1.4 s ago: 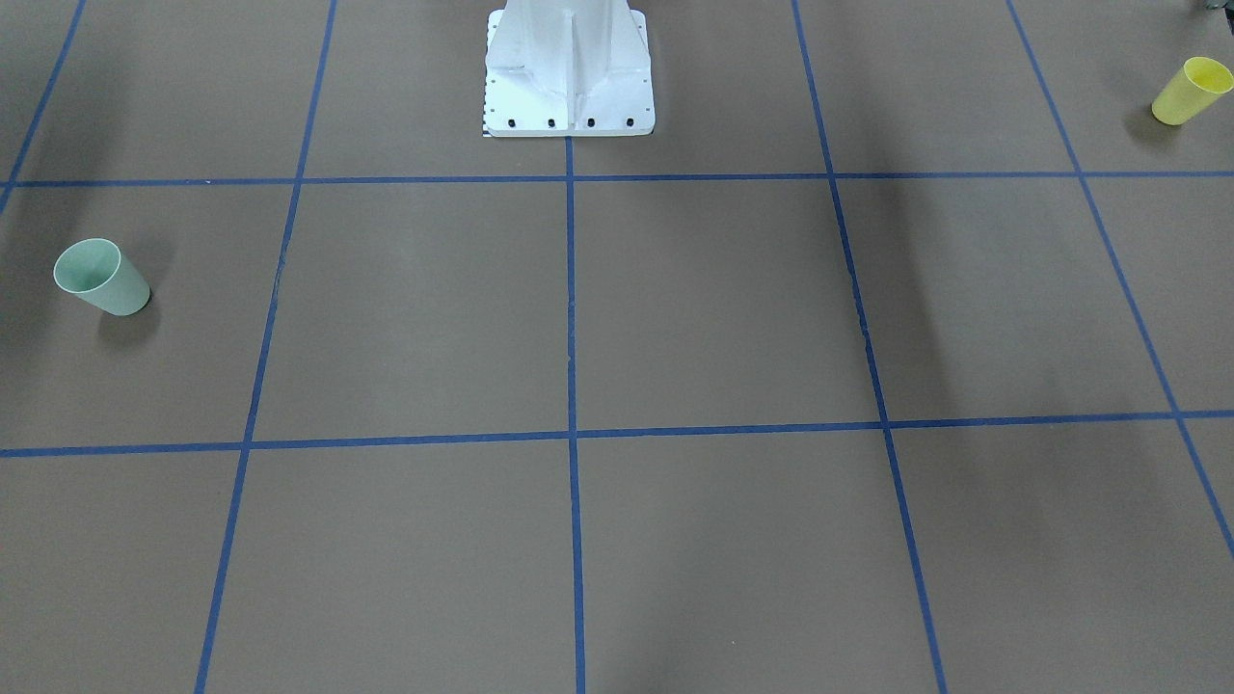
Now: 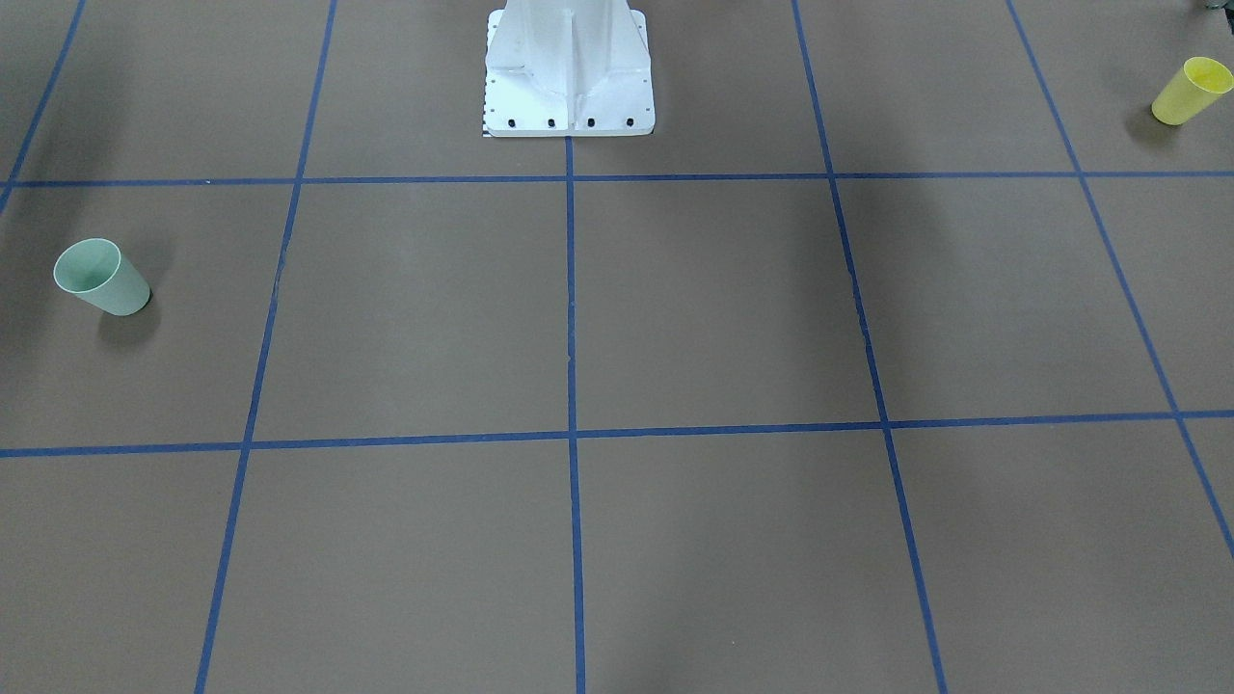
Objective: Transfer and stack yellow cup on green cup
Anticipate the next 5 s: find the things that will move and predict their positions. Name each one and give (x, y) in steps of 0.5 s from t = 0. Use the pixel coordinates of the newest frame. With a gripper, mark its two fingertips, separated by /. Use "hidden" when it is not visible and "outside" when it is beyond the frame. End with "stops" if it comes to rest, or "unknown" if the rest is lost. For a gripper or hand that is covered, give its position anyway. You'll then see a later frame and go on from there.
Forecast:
robot's left gripper: outside outside outside outside outside outside outside (1215, 100)/outside (1182, 106)/outside (1184, 105)/outside (1189, 93)/outside

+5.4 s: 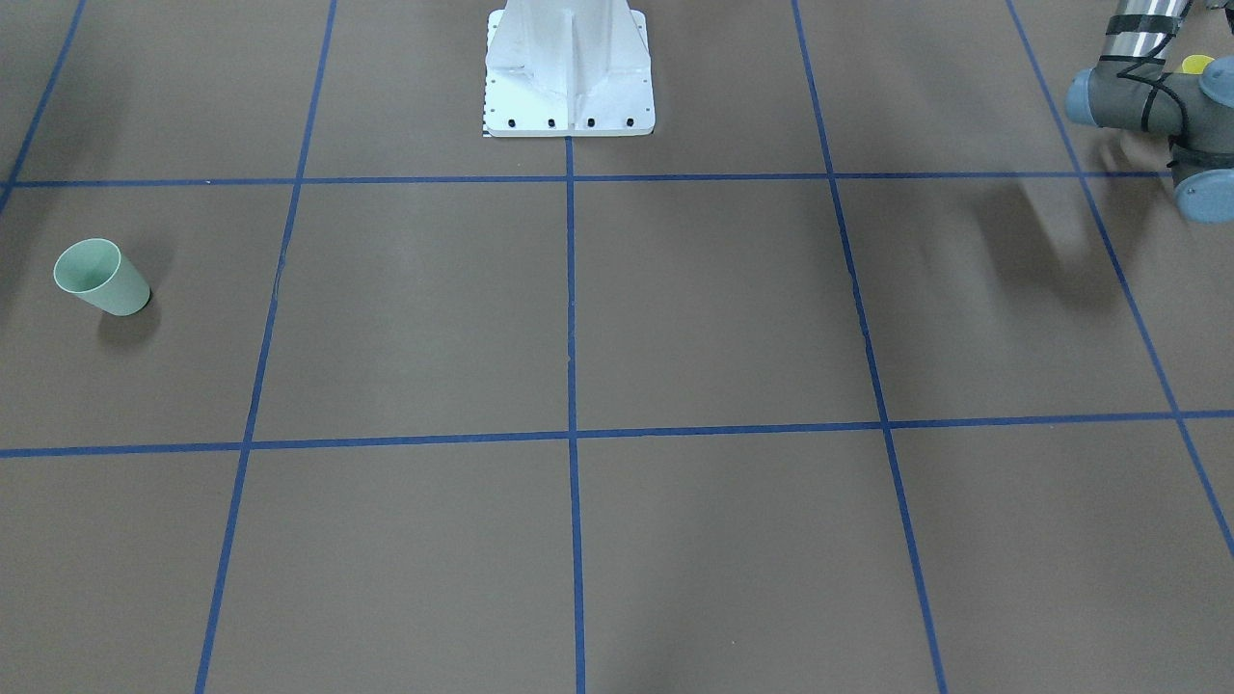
robot's left gripper: (1171, 94)/(1221, 119) (1157, 90)/(1206, 113) (1164, 83)/(1213, 103) (1170, 82)/(1207, 97) (1183, 67)/(1218, 84) (1220, 23)/outside outside outside outside outside outside

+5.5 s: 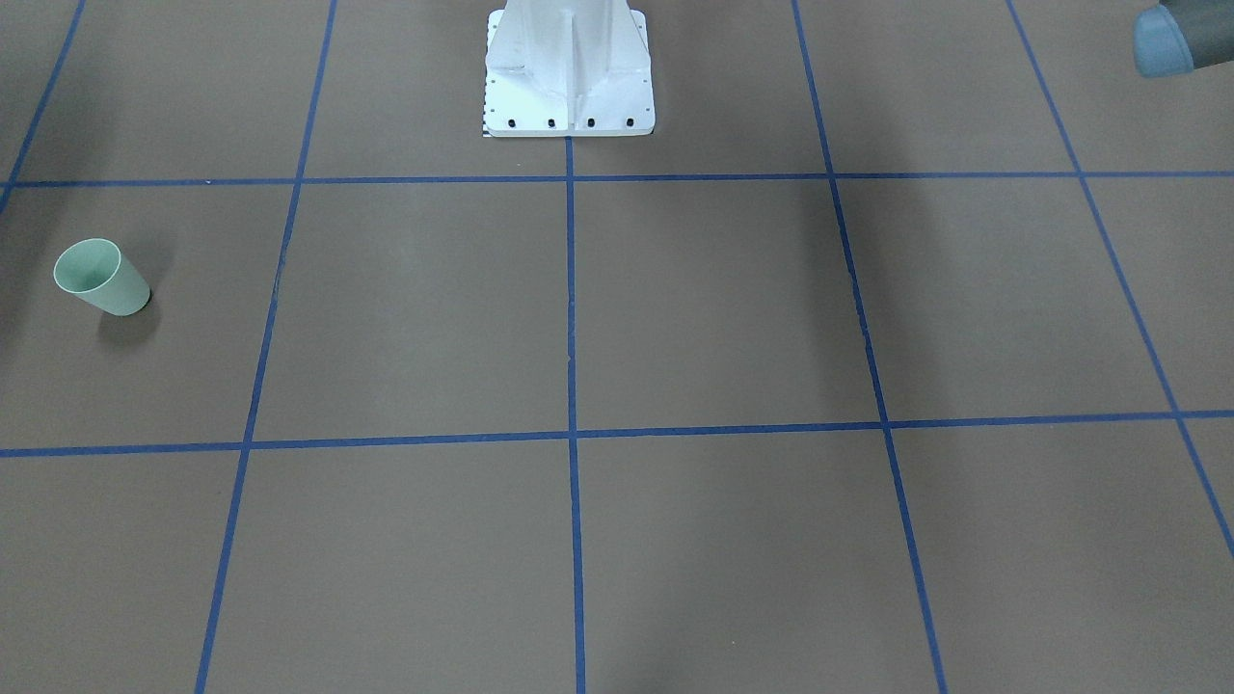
yellow cup: hidden (1139, 290) (940, 262) (783, 226) (660, 190) (540, 155) (548, 176) (553, 187) (556, 193) stops
robot's left gripper: outside (1187, 334)/(1109, 301) (927, 311)/(864, 260) (761, 272)/(714, 216) (587, 202)/(561, 145) (543, 198)/(529, 145) (548, 218)/(539, 169) (555, 233)/(543, 185) stops
robot's right gripper: outside outside outside outside outside (110, 241)/(23, 313) (328, 180)/(260, 250) (471, 186)/(396, 220) (519, 196)/(438, 212) (544, 197)/(463, 216) (553, 199)/(474, 218)

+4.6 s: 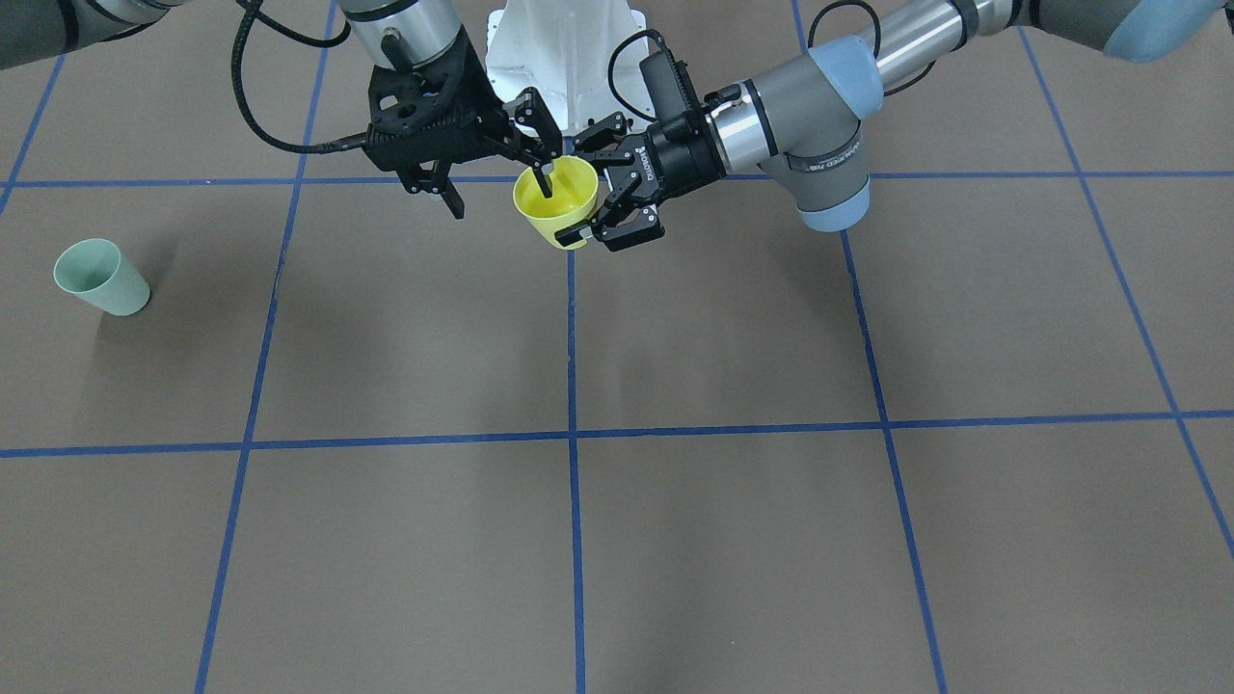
robot's right gripper: (546, 197)/(465, 216) (553, 199)/(475, 218) (551, 187)/(472, 207) (558, 197)/(476, 215) (562, 213)/(480, 229) (564, 214)/(489, 231) (566, 217)/(495, 233) (552, 224)/(516, 232) (548, 224)/(525, 229) (540, 226)/(535, 227) (540, 224)/(536, 225)

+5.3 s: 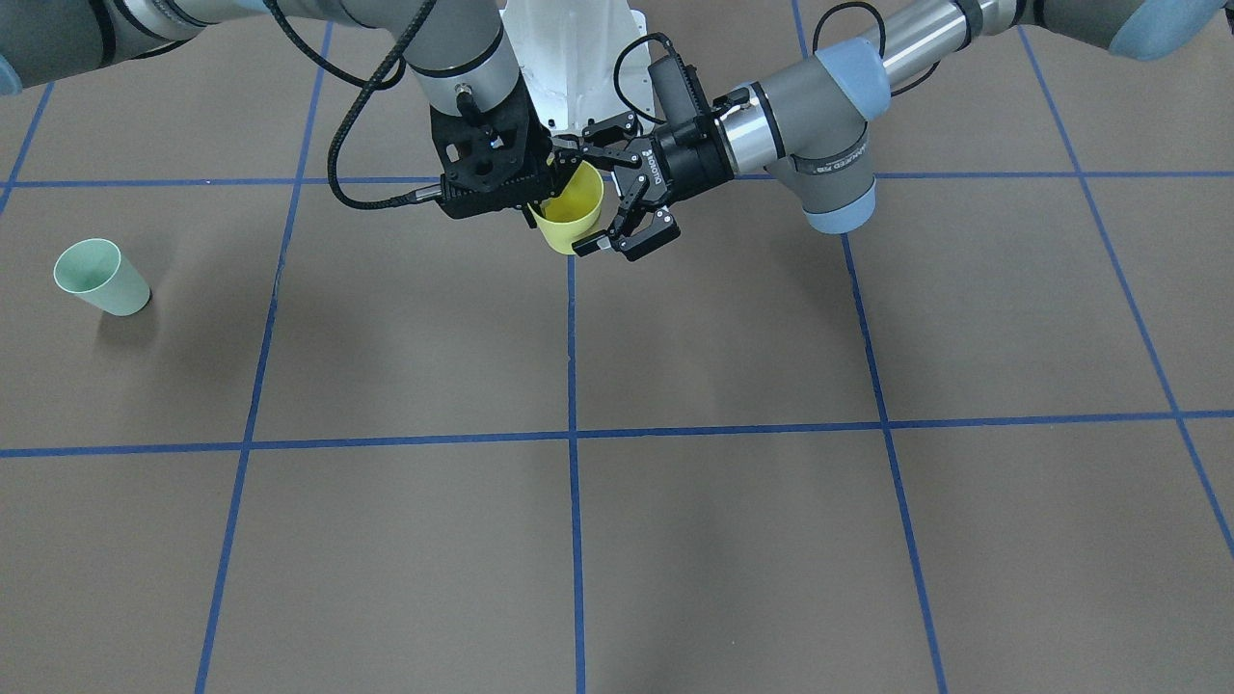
yellow cup: (565, 206) (519, 236) (455, 274) (341, 302) (247, 307) (187, 277) (143, 244) (106, 239) (81, 240) (66, 246) (60, 245)
robot's left gripper: (575, 250)/(556, 184) (576, 251)/(557, 185) (594, 276)/(567, 209) (742, 409)/(686, 346) (1075, 471)/(992, 414) outside outside outside outside stops
robot's right gripper: (539, 224)/(536, 224) (516, 239)/(512, 239) (426, 289)/(422, 289) (300, 331)/(295, 331) (222, 317)/(217, 317) (165, 291)/(161, 292) (115, 253)/(110, 253) (72, 241)/(68, 241) (62, 266)/(58, 267) (46, 263)/(43, 263) (38, 252)/(34, 252)

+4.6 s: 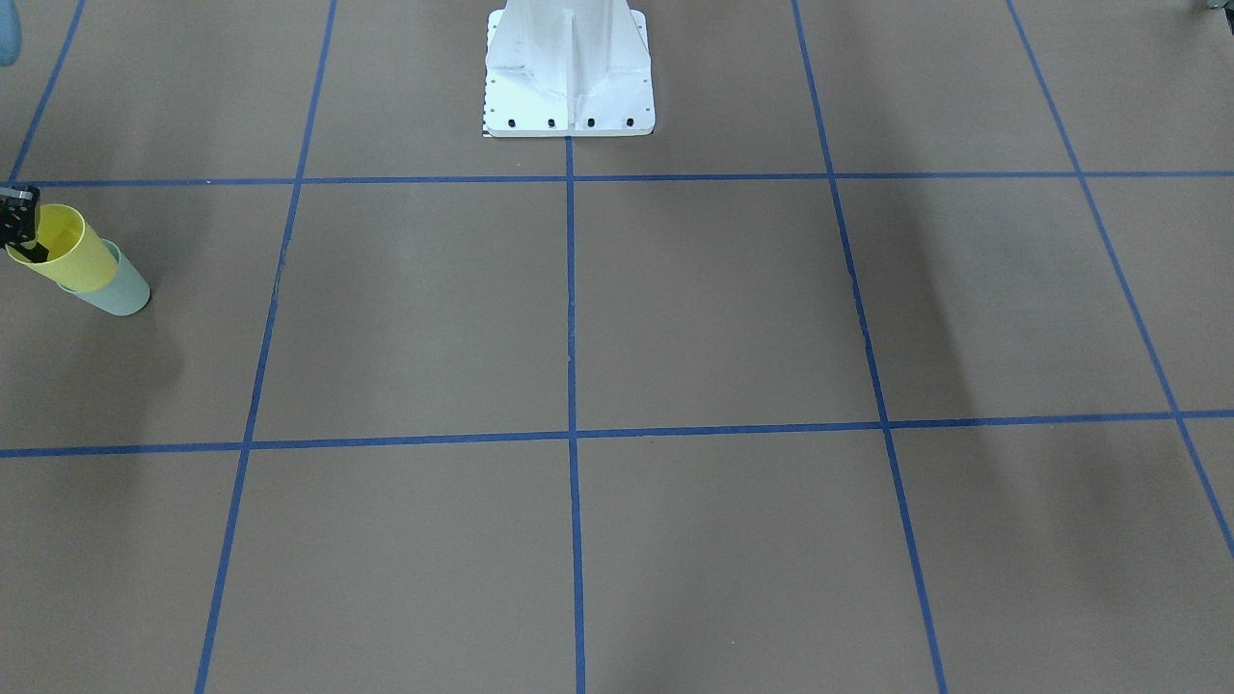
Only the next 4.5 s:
yellow cup: (64, 247) (60, 245) (56, 244) (61, 247) (75, 254) (89, 262) stops
robot's right gripper: (43, 261)/(40, 262) (38, 252)/(34, 252) (35, 255)/(31, 255) (34, 255)/(30, 255) (34, 257)/(31, 258) (41, 258)/(37, 259) (52, 257)/(35, 260) (65, 255)/(21, 263) outside outside

